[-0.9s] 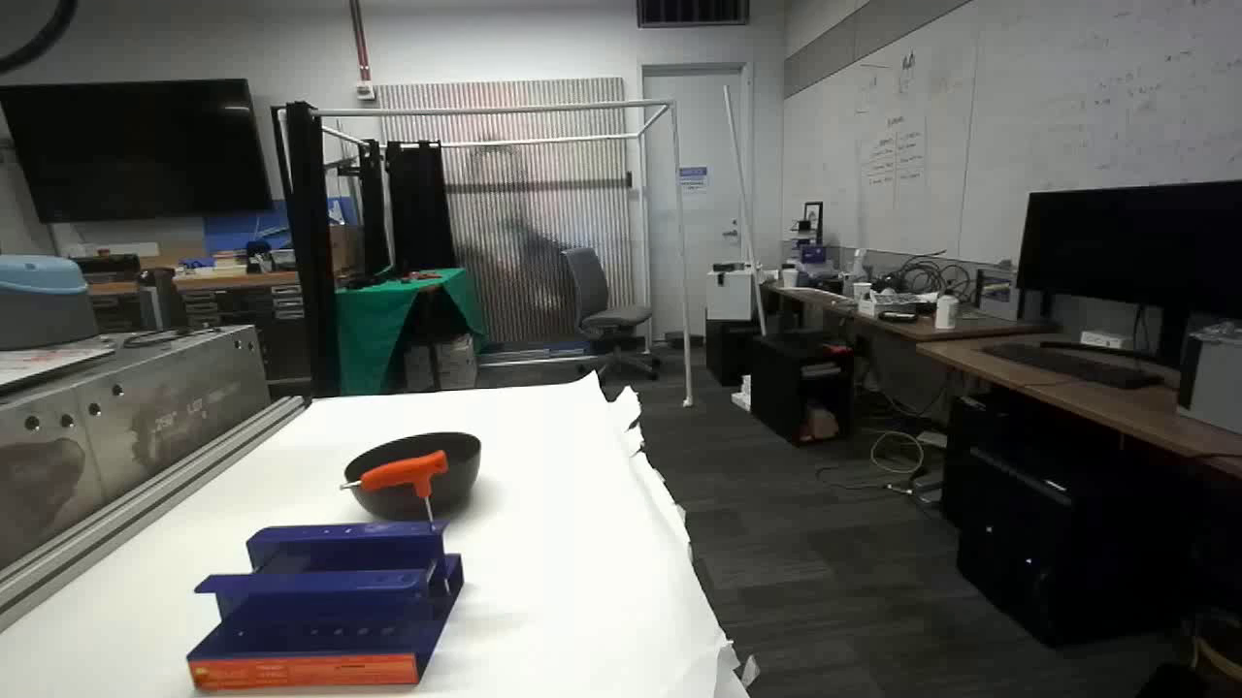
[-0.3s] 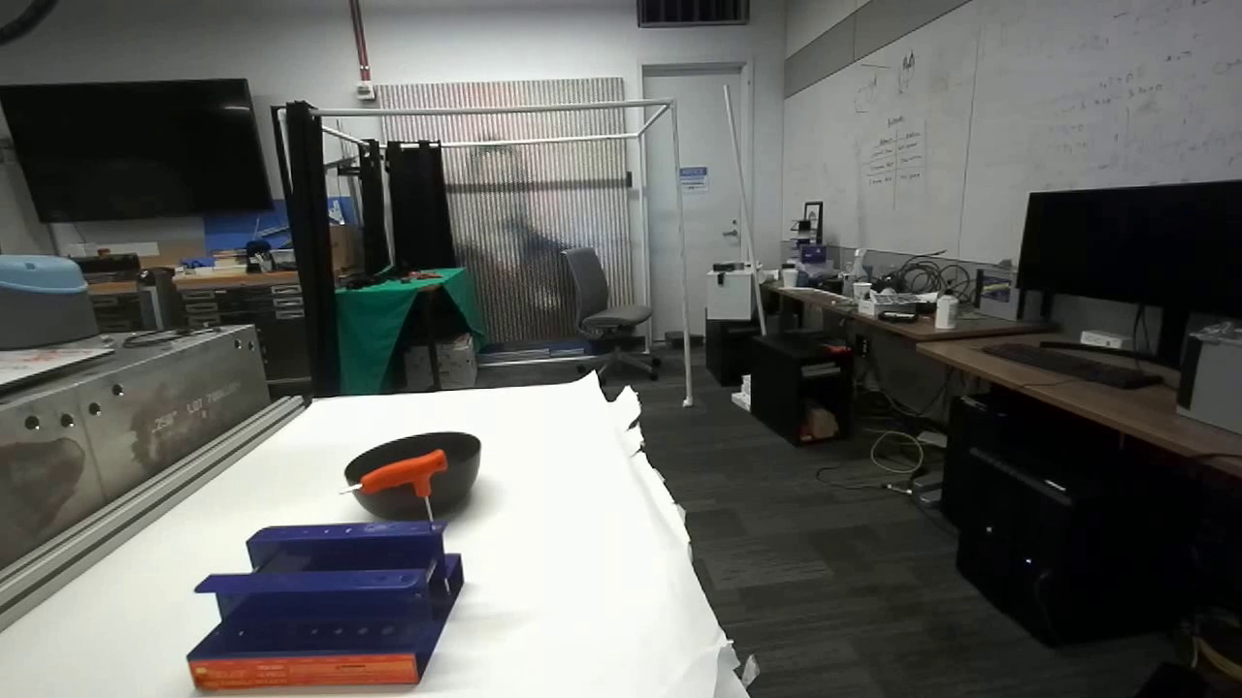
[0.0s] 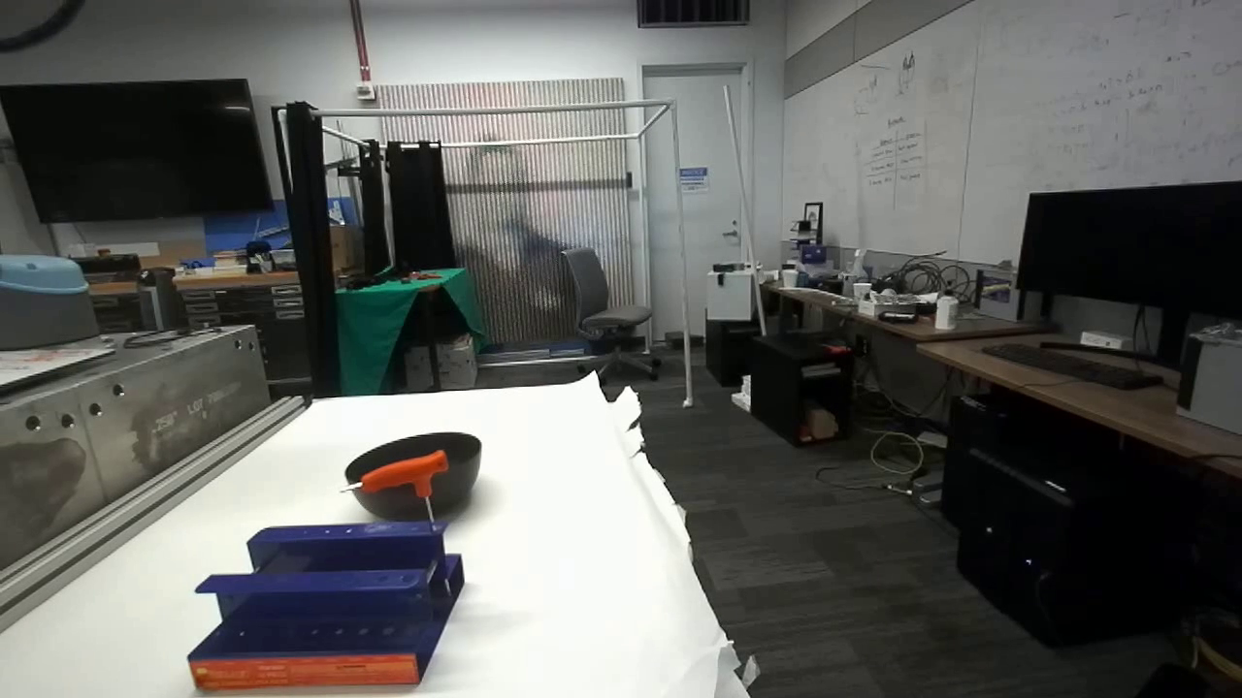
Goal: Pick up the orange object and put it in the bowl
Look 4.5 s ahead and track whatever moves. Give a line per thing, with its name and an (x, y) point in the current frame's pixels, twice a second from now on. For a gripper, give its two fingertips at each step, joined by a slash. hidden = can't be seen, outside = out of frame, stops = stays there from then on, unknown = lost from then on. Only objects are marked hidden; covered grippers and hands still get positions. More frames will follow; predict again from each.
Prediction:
orange T-handle hex key: (406, 475) (406, 475) (398, 461) (387, 439) (376, 417) (354, 368) (333, 324) (342, 382) (350, 440) (357, 487)
robot gripper: outside (390, 421)/(394, 392) (385, 422)/(389, 396) (378, 424)/(381, 404) (371, 426)/(373, 411) (353, 381)/(355, 369) (336, 336)/(338, 324) (352, 395)/(354, 381) (369, 455)/(370, 439) (382, 502)/(382, 485)

